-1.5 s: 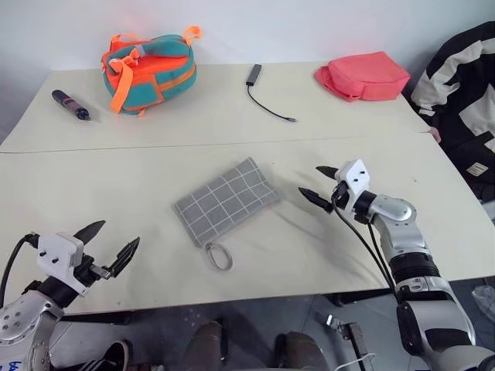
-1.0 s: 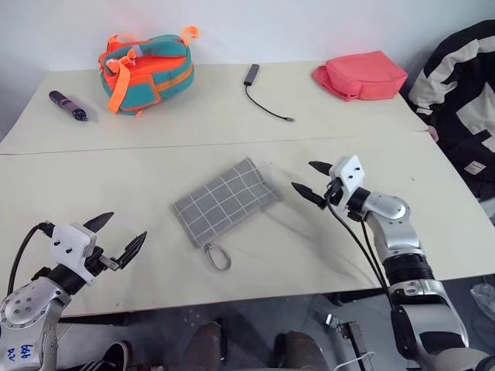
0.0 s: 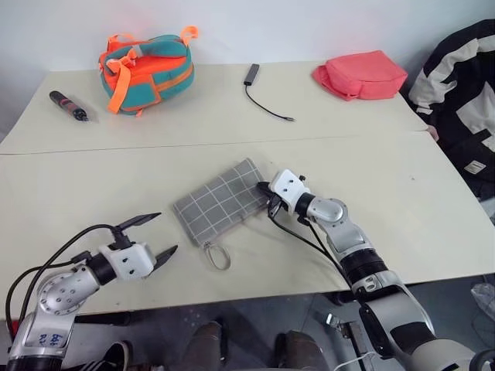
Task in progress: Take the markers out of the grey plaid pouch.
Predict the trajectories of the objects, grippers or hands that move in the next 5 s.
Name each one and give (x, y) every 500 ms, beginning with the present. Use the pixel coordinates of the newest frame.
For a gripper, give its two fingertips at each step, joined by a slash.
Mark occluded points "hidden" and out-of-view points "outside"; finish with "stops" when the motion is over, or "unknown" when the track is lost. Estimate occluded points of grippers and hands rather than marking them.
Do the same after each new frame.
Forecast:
grey plaid pouch: (226, 202) (230, 201) (234, 200) (236, 196) (237, 192) stops
left gripper: (162, 213)/(178, 246) (179, 212)/(190, 238) (196, 210)/(203, 231) (204, 215)/(205, 225) (204, 216)/(205, 221) (202, 213)/(204, 218) (201, 212)/(205, 221) (201, 210)/(207, 224) (207, 219)/(212, 234) (207, 214)/(212, 229) (207, 210)/(211, 224)
right gripper: (257, 184)/(261, 192) (261, 184)/(264, 190) (265, 183)/(267, 189) (270, 179)/(270, 193) (278, 173)/(273, 201) (277, 175)/(274, 207) (270, 179)/(270, 200) (263, 183)/(266, 193) (260, 182)/(264, 188) stops

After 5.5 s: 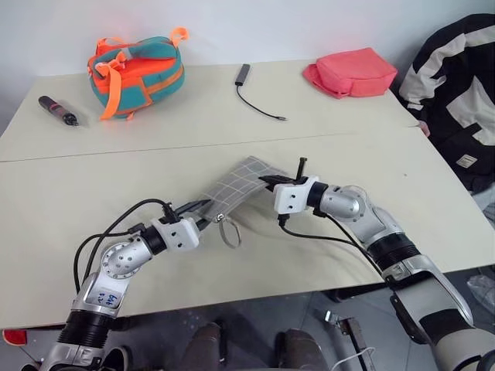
grey plaid pouch: (237, 188) (236, 192) (237, 192) (243, 193) (248, 195) (246, 199) (242, 203) (237, 206) (245, 198) (244, 193) (251, 197)
left gripper: (211, 200)/(212, 218) (212, 208)/(209, 216) (213, 210)/(210, 216) (220, 210)/(216, 217) (225, 211)/(221, 217) (220, 215)/(217, 222) (215, 220)/(211, 227) (208, 222)/(203, 230) (209, 211)/(207, 218) (206, 202)/(208, 207) (211, 206)/(213, 212)
right gripper: (258, 178)/(262, 184) (261, 180)/(264, 196) (270, 200)/(265, 216) (250, 227)/(247, 237) (240, 232)/(239, 237) (261, 226)/(260, 229) (285, 216)/(284, 219) (303, 207)/(302, 210) (323, 166)/(316, 177) (254, 181)/(253, 185) (246, 198)/(246, 202)

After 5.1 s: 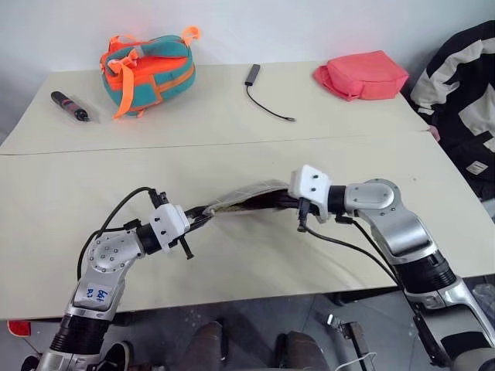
grey plaid pouch: (252, 198) (261, 200) (263, 202) (271, 204) (271, 204) (269, 202) (268, 198) (268, 194) (266, 189) (265, 190) (258, 192)
left gripper: (212, 206)/(214, 213) (222, 209)/(226, 217) (228, 214)/(232, 221) (239, 220)/(244, 225) (241, 220)/(245, 226) (237, 216)/(242, 222) (237, 211)/(241, 217) (237, 205)/(241, 211) (234, 201)/(239, 206) (233, 202)/(237, 208) (222, 204)/(226, 210)
right gripper: (244, 201)/(244, 206) (245, 201)/(246, 207) (249, 201)/(251, 210) (256, 203)/(257, 213) (256, 204)/(258, 214) (254, 203)/(257, 213) (255, 200)/(257, 210) (257, 196)/(258, 207) (257, 194)/(259, 204) (256, 196)/(258, 203) (250, 192)/(252, 199)

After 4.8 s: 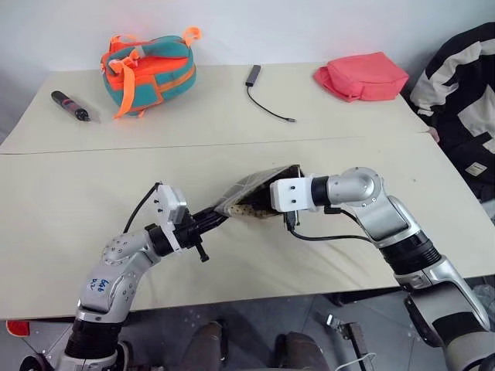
grey plaid pouch: (261, 192) (254, 191) (242, 189) (238, 187) (240, 185) (246, 185) (256, 193) (264, 199) (271, 206) (270, 197) (268, 204)
black marker with red cap: hidden (266, 192) (312, 167) (333, 166) (320, 182) (322, 176) hidden (319, 174) stops
left gripper: (225, 208)/(229, 215) (217, 199)/(221, 202) (206, 200)/(210, 202) (204, 200)/(207, 202) (206, 201)/(209, 203) (212, 202)/(216, 205) (223, 202)/(227, 206) (231, 213)/(236, 219) (238, 224)/(242, 229) (235, 216)/(239, 221) (235, 221)/(239, 226)
right gripper: (247, 197)/(249, 202) (254, 185)/(255, 195) (314, 164)/(310, 175) (341, 163)/(335, 175) (333, 169)/(321, 186) (265, 147)/(264, 150) (247, 189)/(247, 194) (249, 200)/(250, 207) (255, 207)/(257, 216) (255, 202)/(257, 210) (258, 206)/(261, 214)

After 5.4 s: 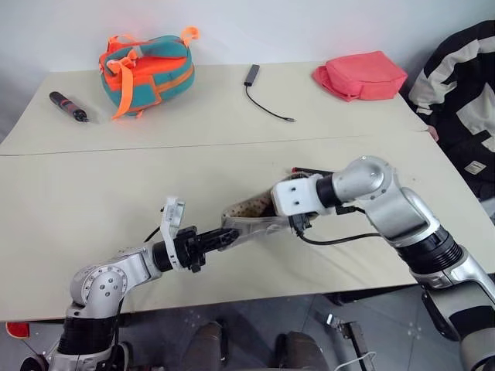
grey plaid pouch: (267, 214) (265, 208) (269, 207) (267, 203) (263, 199) (264, 200) (265, 198) (265, 198) (274, 205) (283, 208) (285, 216)
left gripper: (236, 229)/(239, 233) (235, 223)/(238, 226) (240, 219)/(244, 222) (236, 207)/(241, 210) (232, 202)/(236, 205) (233, 202)/(236, 206) (230, 202)/(234, 206) (231, 203)/(235, 207) (237, 211)/(242, 216) (250, 212)/(253, 217) (252, 221)/(255, 224)
right gripper: (262, 211)/(265, 220) (258, 208)/(261, 216) (259, 205)/(263, 220) (256, 197)/(262, 217) (253, 191)/(260, 211) (251, 186)/(266, 218) (252, 179)/(270, 221) (259, 183)/(271, 213) (266, 196)/(274, 218) (275, 201)/(284, 221) (277, 207)/(285, 224)

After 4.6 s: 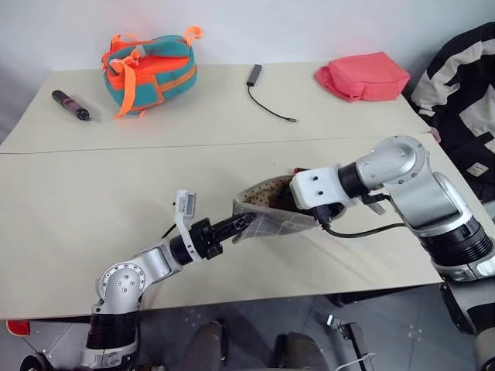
grey plaid pouch: (285, 209) (285, 218) (288, 213) (289, 217) (286, 220) (284, 223) (281, 219) (277, 214) (272, 208) (234, 196) (196, 183)
green highlighter: hidden hidden hidden hidden hidden hidden hidden hidden (271, 206) (286, 201) (300, 195)
left gripper: (252, 212)/(255, 216) (252, 223)/(255, 226) (253, 216)/(257, 219) (254, 218)/(258, 221) (254, 221)/(258, 225) (253, 224)/(257, 228) (250, 221)/(254, 225) (246, 218)/(250, 221) (241, 213)/(245, 216) (212, 209)/(214, 213) (183, 204)/(183, 211)
right gripper: (277, 202)/(286, 221) (278, 209)/(285, 225) (279, 210)/(285, 224) (278, 214)/(283, 225) (273, 218)/(277, 228) (268, 222)/(271, 230) (269, 216)/(272, 227) (270, 208)/(273, 222) (269, 196)/(272, 214) (281, 192)/(282, 208) (292, 187)/(292, 201)

